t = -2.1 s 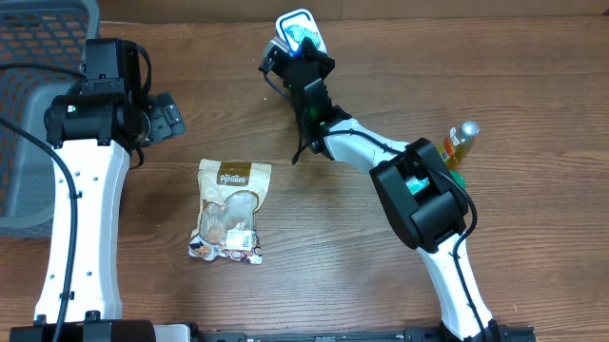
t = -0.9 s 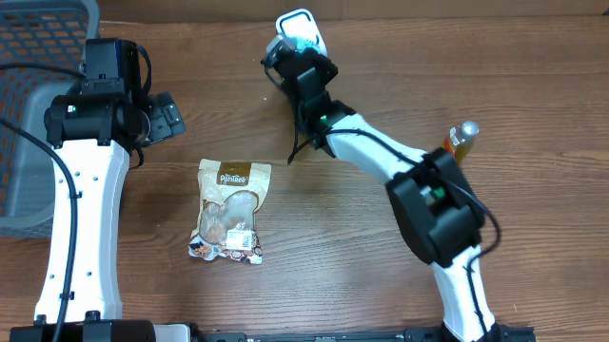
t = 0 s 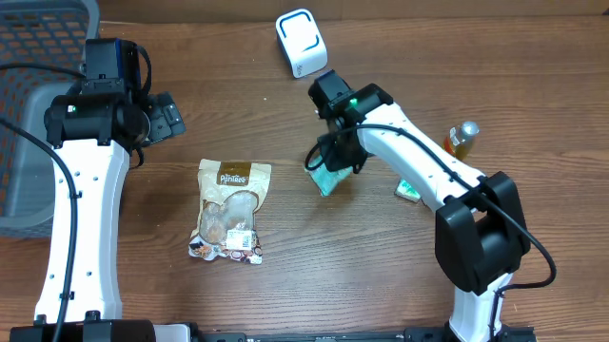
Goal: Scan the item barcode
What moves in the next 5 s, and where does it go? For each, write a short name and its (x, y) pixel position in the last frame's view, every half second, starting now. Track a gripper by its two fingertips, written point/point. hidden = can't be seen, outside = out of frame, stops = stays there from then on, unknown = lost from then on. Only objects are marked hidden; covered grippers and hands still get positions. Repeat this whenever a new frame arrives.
teal wipes packet: (332, 172) (357, 177) stops
beige and brown snack pouch: (229, 211) (229, 211) (229, 211) (229, 211) (229, 211) (229, 211) (230, 210) (234, 207) (248, 203) (270, 199) (274, 202)
robot's right gripper: (345, 162)/(345, 162) (366, 164)/(383, 161) (335, 158)/(373, 154) (280, 168)/(315, 160) (261, 177)/(267, 174) (256, 185)/(256, 185) (261, 195)/(261, 195) (274, 192)/(274, 192) (285, 189)/(285, 189) (315, 195)/(316, 195) (325, 208)/(328, 208)

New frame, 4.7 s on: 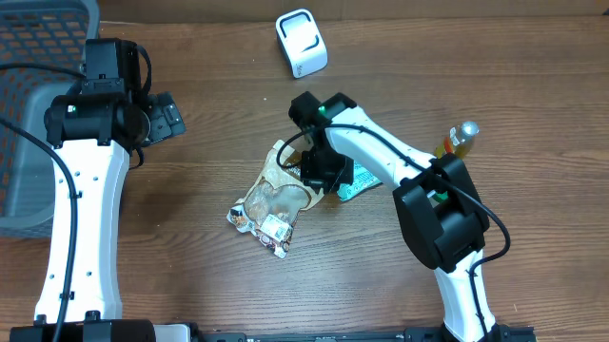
beige and brown snack pouch: (278, 199) (271, 205) (264, 200) (255, 188) stops
robot's left gripper: (116, 142)/(168, 121) (116, 142)/(168, 121) (116, 142)/(168, 121) (116, 142)/(168, 121) (116, 142)/(168, 121) (116, 142)/(168, 121) (116, 142)/(168, 121) (116, 142)/(168, 121) (116, 142)/(168, 121) (116, 142)/(168, 121) (129, 140)/(180, 119)
robot's right gripper: (321, 192)/(324, 192) (314, 223)/(317, 223) (273, 215)/(283, 213) (273, 204)/(294, 198) (274, 176)/(315, 167) (268, 167)/(309, 158) stops

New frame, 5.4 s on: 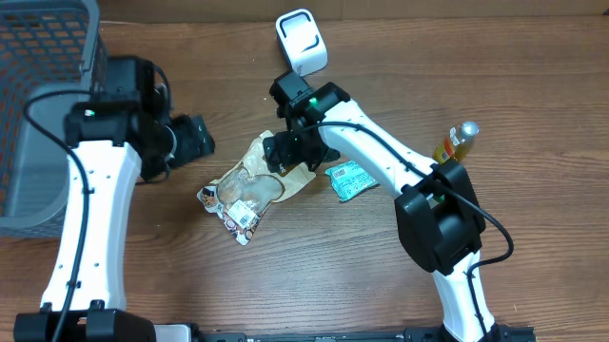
beige and brown snack pouch: (255, 188) (255, 188) (258, 187) (261, 186) (261, 183) (261, 185) (262, 186) (255, 189) (248, 192) (245, 193) (242, 193)
robot's left gripper: (175, 163)/(211, 147) (221, 182)/(221, 182) (220, 204)/(221, 204) (225, 211)/(225, 211) (226, 204)/(226, 204) (227, 201)/(227, 201) (227, 200)/(227, 200) (227, 186)/(228, 186) (228, 178)/(228, 178) (228, 179)/(228, 179) (184, 146)/(205, 137)
robot's right gripper: (274, 167)/(315, 158) (292, 151)/(330, 144) (268, 159)/(300, 147) (260, 172)/(291, 161) (256, 185)/(282, 176) (262, 171)/(297, 158) (254, 177)/(285, 163) (250, 194)/(270, 185) (245, 198)/(255, 193) (244, 200)/(253, 196) (245, 201)/(252, 197)

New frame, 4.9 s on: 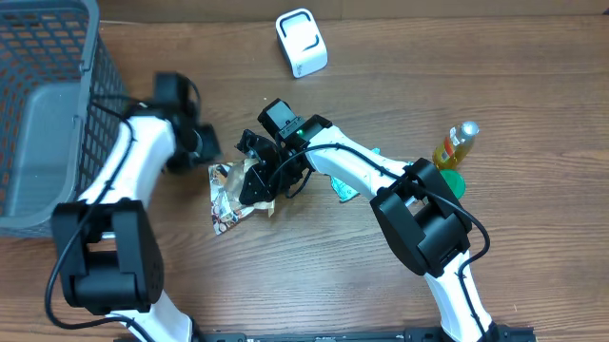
beige and brown snack pouch: (243, 193) (242, 193) (240, 194) (241, 194) (242, 194) (245, 194) (246, 192) (247, 189) (253, 178) (269, 151) (273, 151)
robot's left gripper: (204, 157)/(210, 155) (163, 148)/(204, 129) stops
robot's right gripper: (245, 201)/(252, 197) (245, 201)/(251, 198) (246, 200)/(250, 198) (247, 200)/(249, 198) (254, 198)/(255, 197) (258, 199)/(258, 199) (260, 194)/(260, 194) (265, 191)/(265, 191) (268, 180)/(268, 180) (282, 157)/(282, 157) (285, 157)/(286, 157)

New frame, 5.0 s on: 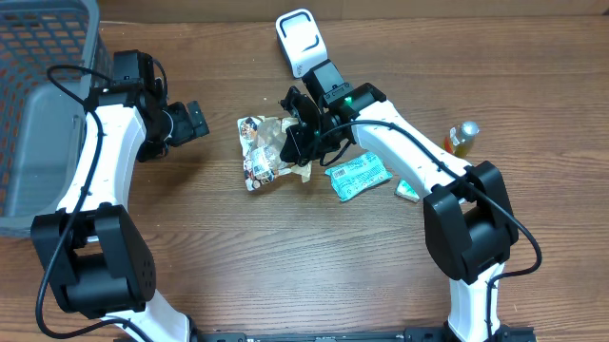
beige and brown snack pouch: (273, 151) (270, 134) (283, 40) hidden (292, 15) (297, 23) (295, 32) (288, 33) (290, 16) hidden (305, 143)
robot's right gripper: (285, 157)/(286, 157) (282, 141)/(282, 141) (299, 49)/(299, 49) (303, 17)/(303, 17) (305, 13)/(305, 13) (306, 13)/(306, 13) (306, 35)/(306, 35) (298, 39)/(298, 39) (303, 23)/(303, 23) (305, 98)/(305, 98) (313, 151)/(314, 150)

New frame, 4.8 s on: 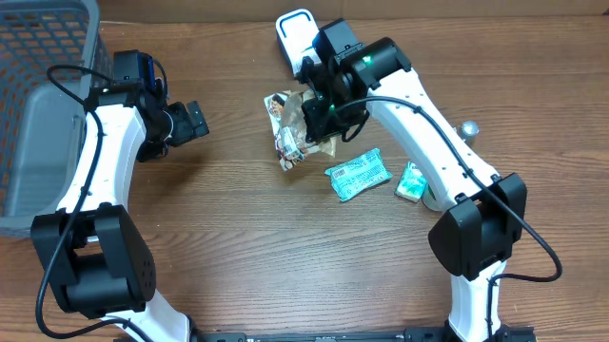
beige and brown snack pouch: (300, 129) (312, 164) (297, 181) (305, 163) (311, 154) stops
robot's right gripper: (313, 135)/(313, 135) (314, 171)/(320, 169) (315, 175)/(345, 165) (331, 142)/(367, 139) (343, 133)/(385, 134) stops

